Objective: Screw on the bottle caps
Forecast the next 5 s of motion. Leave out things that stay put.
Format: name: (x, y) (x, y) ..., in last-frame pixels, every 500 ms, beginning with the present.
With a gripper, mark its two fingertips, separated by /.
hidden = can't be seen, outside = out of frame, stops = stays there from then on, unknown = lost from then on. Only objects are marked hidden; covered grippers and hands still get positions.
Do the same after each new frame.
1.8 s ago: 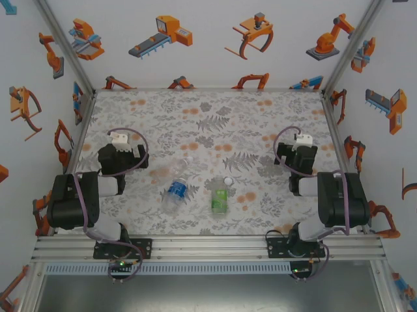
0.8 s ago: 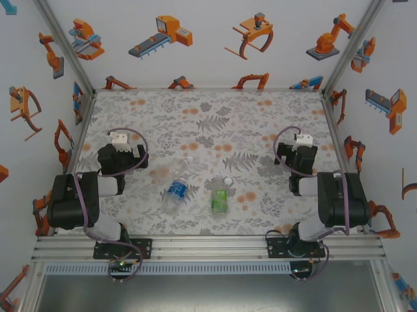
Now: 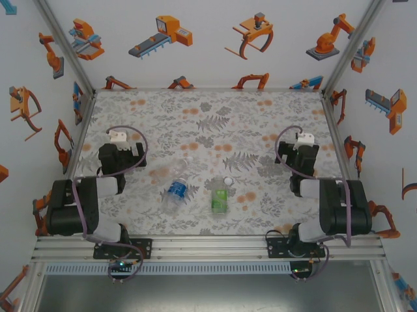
green-label clear bottle: (219, 198) (219, 198) (219, 198) (219, 198) (219, 198) (219, 198) (217, 191) (214, 177) (207, 158) (201, 150) (203, 148)
robot's left gripper: (124, 145)/(145, 145) (123, 133)/(145, 131) (122, 134)/(144, 129) (120, 140)/(143, 136) (118, 141)/(140, 137) (118, 141)/(140, 137) (125, 141)/(147, 138) (144, 131)/(161, 133) (170, 124)/(177, 145) (195, 133)/(192, 166) (213, 135)/(205, 165)
robot's right gripper: (283, 144)/(305, 147) (283, 136)/(305, 140) (252, 141)/(269, 144) (223, 168)/(240, 169) (212, 177)/(228, 178) (211, 185)/(225, 185) (211, 184)/(224, 184) (202, 156)/(215, 155) (200, 134)/(209, 127) (199, 146)/(200, 128) (204, 150)/(203, 129)

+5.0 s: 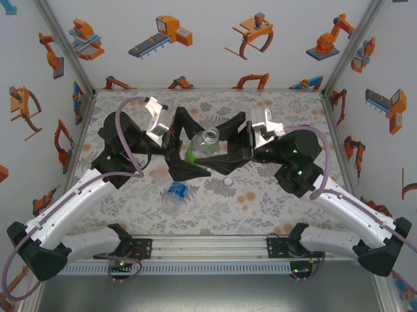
green-label clear bottle: (203, 148) (204, 149) (205, 150) (199, 146) (192, 143) (184, 137) (175, 138) (171, 140) stops
robot's left gripper: (213, 135)/(205, 165) (215, 141)/(208, 166) (219, 148)/(212, 170) (218, 150)/(214, 168) (211, 151)/(209, 169) (192, 135)/(194, 149) (181, 137)/(186, 148) (175, 136)/(182, 146) (179, 140)/(184, 151) (177, 138)/(183, 149) (176, 137)/(182, 148)
robot's right gripper: (204, 150)/(203, 129) (208, 147)/(210, 125) (205, 153)/(207, 131) (204, 154)/(206, 132) (202, 156)/(209, 127) (211, 142)/(227, 121) (211, 147)/(229, 139) (222, 157)/(235, 158) (222, 170)/(235, 171) stops

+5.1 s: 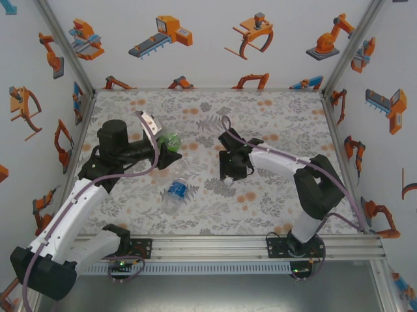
robot's right gripper: (222, 169)/(233, 169) (221, 169)/(231, 169) (212, 156)/(222, 156) (208, 148)/(218, 147) (207, 149)/(217, 149) stops

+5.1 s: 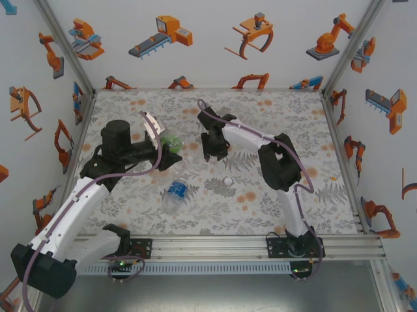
green-label clear bottle: (171, 143) (171, 143) (171, 143) (171, 143) (171, 143) (171, 143) (171, 143) (171, 143) (172, 144) (166, 148) (162, 153)
clear bottle cap: (214, 159) (214, 159) (214, 159) (214, 159) (214, 159) (214, 159) (213, 161) (216, 164) (217, 173) (216, 177) (216, 177)
robot's left gripper: (176, 139)/(183, 149) (176, 139)/(183, 150) (176, 139)/(183, 150) (176, 139)/(183, 150) (177, 139)/(183, 150) (177, 139)/(183, 150) (177, 139)/(183, 150) (177, 139)/(183, 150) (177, 139)/(184, 150) (167, 143)/(176, 153) (163, 149)/(172, 158)
robot's right gripper: (207, 151)/(216, 150) (207, 150)/(216, 150) (206, 149)/(215, 149) (206, 150)/(216, 149) (206, 150)/(216, 149) (206, 150)/(216, 150) (208, 153)/(216, 152) (210, 153)/(215, 153) (229, 156)/(236, 159) (226, 150)/(236, 152) (219, 157)/(229, 157)

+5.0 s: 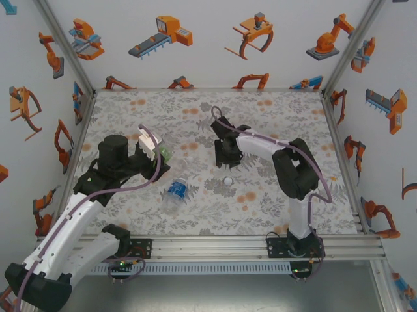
green-label clear bottle: (162, 153) (162, 153) (162, 153) (162, 153) (162, 153) (162, 153) (167, 158) (174, 165) (182, 172) (182, 175) (183, 178)
clear bottle cap: (216, 177) (216, 177) (216, 177) (216, 177) (216, 177) (216, 177) (216, 175) (215, 170) (214, 165) (206, 169) (199, 174)
robot's left gripper: (163, 149)/(172, 158) (163, 149)/(172, 158) (163, 149)/(171, 158) (163, 149)/(171, 158) (163, 149)/(171, 158) (163, 149)/(171, 158) (166, 150)/(174, 160) (182, 154)/(186, 167) (188, 167)/(188, 182) (188, 172)/(188, 186) (188, 174)/(187, 189)
robot's right gripper: (219, 157)/(229, 157) (216, 161)/(226, 160) (208, 166)/(219, 165) (209, 168)/(218, 167) (209, 168)/(218, 167) (210, 169)/(217, 167) (212, 157)/(219, 156) (216, 151)/(223, 147) (208, 163)/(211, 154) (197, 174)/(196, 163) (194, 179)/(192, 168)

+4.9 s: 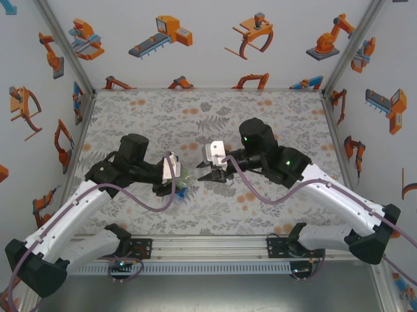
green-label clear bottle: (182, 177) (183, 181) (183, 186) (182, 190) (179, 188) (175, 183) (177, 179) (180, 179) (183, 179) (186, 179) (186, 181)
clear bottle cap: (199, 173) (199, 177) (197, 182) (195, 185) (194, 184) (189, 177) (187, 172) (190, 173) (195, 175) (200, 178) (199, 178)
robot's left gripper: (188, 173)/(187, 188) (188, 177)/(187, 192) (189, 182)/(187, 196) (188, 186)/(186, 200) (186, 185)/(184, 199) (183, 177)/(184, 191) (183, 175)/(184, 188) (188, 171)/(189, 185) (190, 174)/(190, 188) stops
robot's right gripper: (194, 178)/(192, 166) (193, 183)/(191, 172) (193, 189)/(189, 178) (192, 196)/(187, 185) (187, 188)/(187, 177) (190, 162)/(196, 163) (191, 158)/(198, 162) (198, 149)/(207, 144) (198, 181)/(196, 162) (195, 186)/(191, 171) (192, 183)/(190, 173)

